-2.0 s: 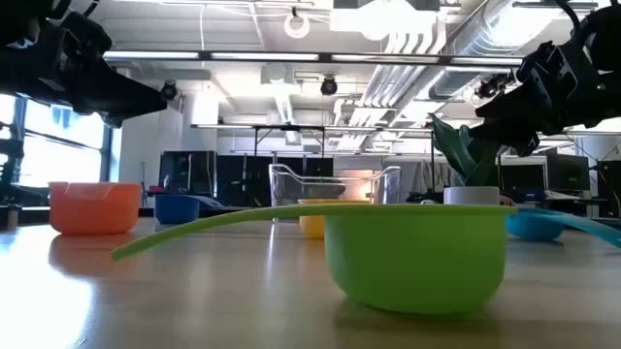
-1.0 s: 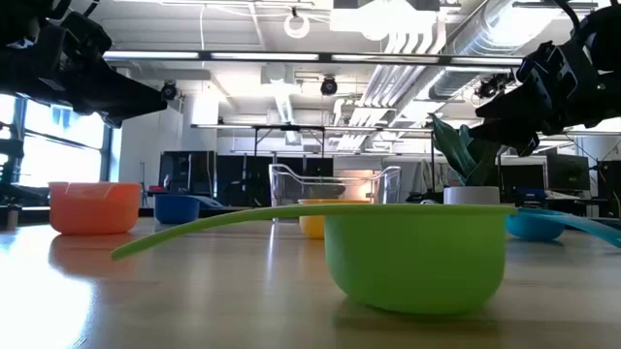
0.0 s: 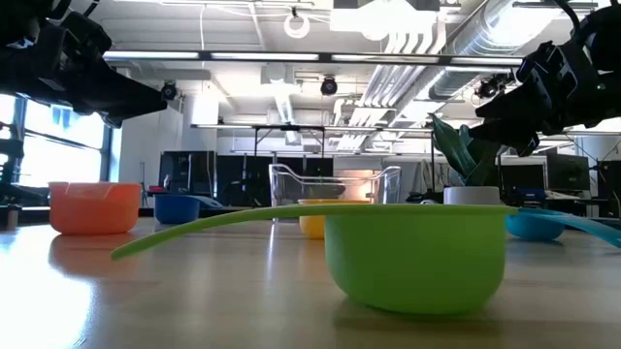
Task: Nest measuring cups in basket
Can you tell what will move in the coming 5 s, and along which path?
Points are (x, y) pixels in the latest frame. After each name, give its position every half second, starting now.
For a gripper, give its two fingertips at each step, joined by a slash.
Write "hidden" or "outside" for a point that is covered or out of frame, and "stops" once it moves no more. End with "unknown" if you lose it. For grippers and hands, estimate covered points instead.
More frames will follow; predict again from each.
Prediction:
robot's left gripper: (168, 105)/(163, 99) (168, 105)/(163, 99) (168, 104)/(163, 98) (168, 108)/(166, 98) (169, 108)/(167, 96) (169, 110)/(168, 99) (169, 112)/(170, 100) (169, 112)/(170, 100) (170, 107)/(171, 93) stops
robot's right gripper: (475, 117)/(467, 135) (475, 117)/(467, 135) (475, 117)/(467, 135) (475, 117)/(467, 135) (475, 115)/(468, 136) (465, 74)/(461, 103) outside/(479, 33) outside/(483, 21) outside outside (382, 35)/(390, 70)

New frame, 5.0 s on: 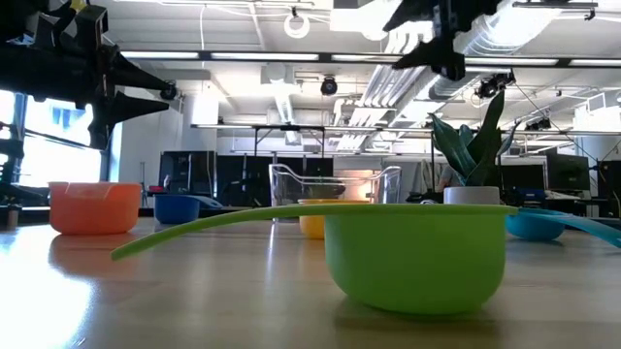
yellow measuring cup: (333, 219) (333, 219) (333, 219) (333, 219) (337, 218) (342, 208) (361, 211) (381, 218) (386, 219) hidden hidden
robot's left gripper: (170, 105)/(171, 89) (170, 105)/(171, 90) (170, 106)/(171, 91) (170, 108)/(171, 93) (169, 109)/(171, 94) (169, 110)/(171, 95) (169, 110)/(171, 95) (169, 111)/(171, 96) (169, 111)/(171, 96) (169, 111)/(171, 96) (166, 93)/(167, 78)
robot's right gripper: (382, 35)/(390, 70) (361, 106)/(381, 134) (336, 158)/(360, 181) (341, 206)/(366, 222) (348, 218)/(363, 226) (356, 221)/(357, 221) (379, 215)/(379, 215) (383, 215)/(383, 215) (387, 216)/(388, 216) (393, 218)/(395, 218) (388, 204)/(392, 205)

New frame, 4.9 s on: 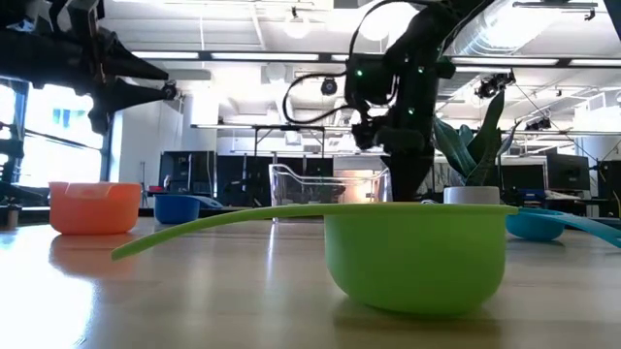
orange measuring cup: (95, 207) (95, 207) (95, 207) (95, 207) (95, 207) (95, 207) (95, 207) (113, 202) (166, 183) (217, 179) (258, 178)
robot's left gripper: (169, 94)/(169, 79) (150, 87)/(151, 74) (126, 76)/(129, 59) (108, 122)/(121, 111) (94, 153)/(108, 148) (83, 178)/(98, 177) (79, 195)/(93, 197) (96, 201)/(97, 201) (160, 169)/(160, 169) (225, 153)/(226, 153) (239, 183)/(239, 183)
robot's right gripper: (395, 211)/(399, 211) (368, 168)/(372, 171) (347, 118)/(352, 124) (341, 74)/(346, 83) (338, 64)/(344, 74) (338, 64)/(344, 74) (338, 64)/(344, 74) (338, 64)/(344, 74) (338, 64)/(344, 74) (338, 67)/(345, 76) (346, 76)/(355, 82)

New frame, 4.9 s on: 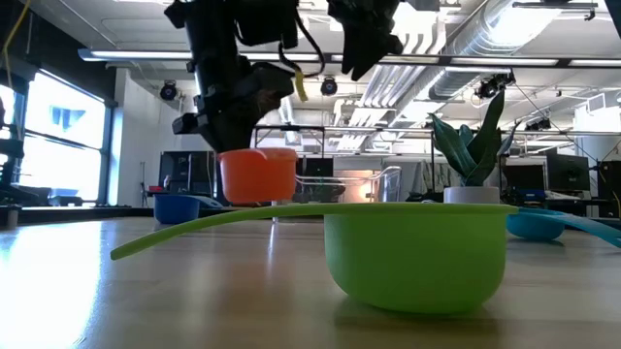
orange measuring cup: (258, 175) (258, 187) (259, 199) (259, 210) stops
robot's left gripper: (240, 177)/(241, 177) (241, 188)/(242, 187) (240, 188)/(244, 187) (239, 188)/(245, 187) (237, 189)/(247, 186) (236, 157)/(245, 151) (169, 94)/(175, 85) (94, 22)/(91, 1) outside outside outside
robot's right gripper: (345, 75)/(353, 81) (347, 77)/(355, 82) (347, 77)/(355, 82) (347, 77)/(355, 82) (346, 76)/(355, 82) (344, 66)/(351, 75) (330, 28)/(338, 43) outside/(326, 15) outside/(328, 19) outside/(329, 17) outside/(331, 15)

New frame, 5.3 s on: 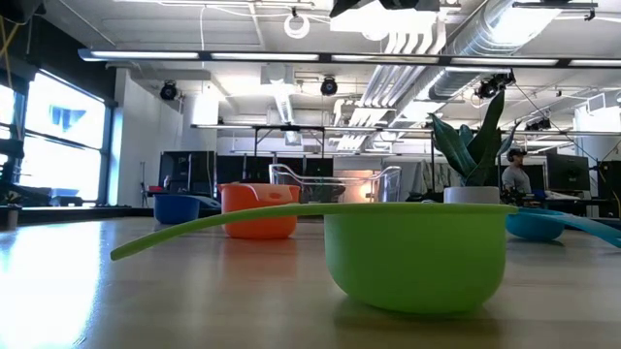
red measuring cup: hidden hidden hidden hidden (89, 183) (148, 189) (161, 203) (159, 211) stops
robot's left gripper: outside outside outside outside (104, 158)/(104, 158) (151, 166)/(151, 166) (159, 180)/(160, 180) (149, 188)/(158, 186) (158, 130)/(169, 120) (162, 18)/outside outside
robot's right gripper: outside/(332, 15) outside/(332, 15) outside/(332, 15) outside/(333, 16) (324, 11)/(337, 30) (341, 30)/(352, 46) (353, 36)/(362, 50) (354, 36)/(362, 50) (354, 31)/(365, 46) outside/(370, 17) outside/(319, 14)

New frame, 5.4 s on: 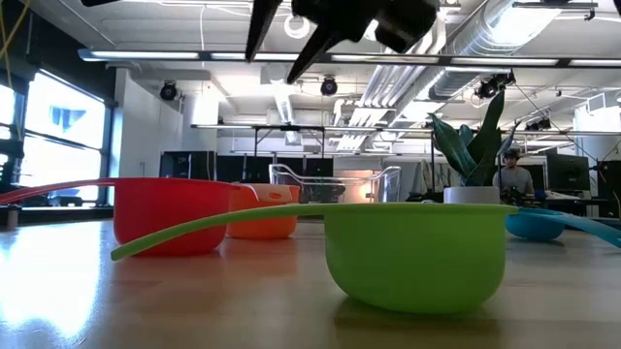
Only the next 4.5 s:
red measuring cup: (161, 213) (161, 213) (161, 213) (162, 213) (140, 195) (174, 145) (223, 94) (244, 125) (259, 156) (261, 169)
robot's left gripper: outside outside outside outside outside (100, 0)/outside (99, 0)/outside (114, 9)/outside stops
robot's right gripper: (251, 62)/(287, 82) (201, 124)/(240, 146) (191, 160)/(231, 182) (196, 205)/(232, 224) (199, 207)/(202, 208) (165, 169)/(166, 169) (260, 109)/(260, 109) (278, 126)/(278, 126) (269, 155)/(269, 155) (277, 165)/(277, 165)

